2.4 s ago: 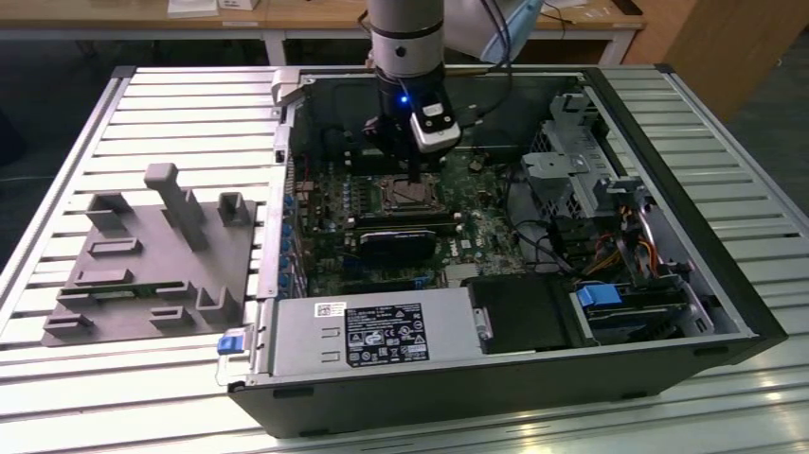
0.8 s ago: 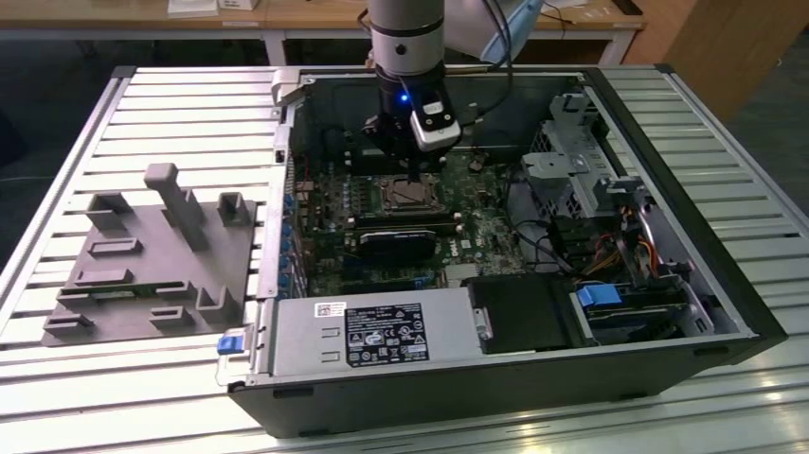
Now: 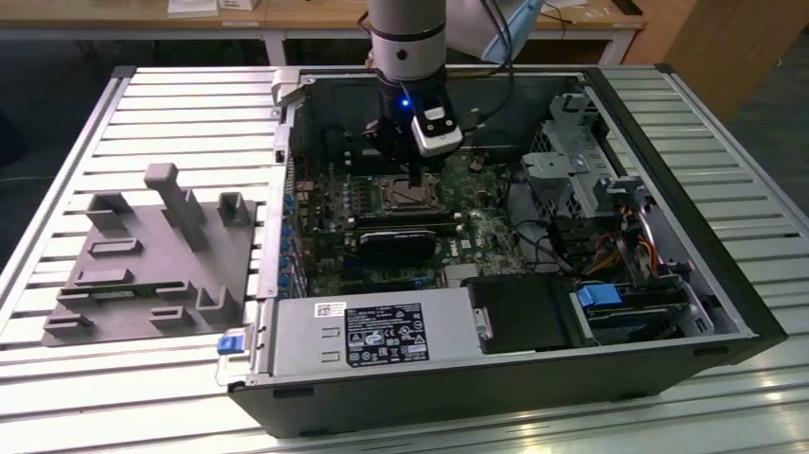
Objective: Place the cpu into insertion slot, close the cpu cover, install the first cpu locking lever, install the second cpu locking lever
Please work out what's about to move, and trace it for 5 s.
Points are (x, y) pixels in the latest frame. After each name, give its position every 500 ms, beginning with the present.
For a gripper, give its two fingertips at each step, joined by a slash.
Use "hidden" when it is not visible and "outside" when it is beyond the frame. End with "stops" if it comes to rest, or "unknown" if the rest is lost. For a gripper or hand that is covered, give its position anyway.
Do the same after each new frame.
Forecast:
gripper: (418, 187)/(418, 187) (418, 191)/(418, 191) (419, 196)/(419, 196) (420, 202)/(420, 202) (416, 206)/(416, 206) (413, 208)/(412, 208) (411, 209)/(411, 209) (410, 210)/(410, 210) stops

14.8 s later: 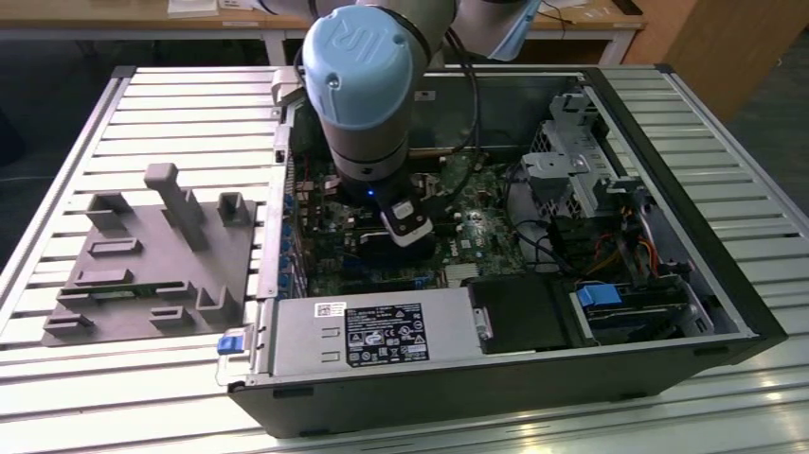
gripper: (382, 215)/(382, 215) (382, 216)/(382, 216) (382, 214)/(382, 214) (382, 212)/(382, 212) (382, 207)/(382, 207) (382, 204)/(382, 204) (390, 204)/(390, 204) (403, 202)/(403, 202) (413, 201)/(413, 201) stops

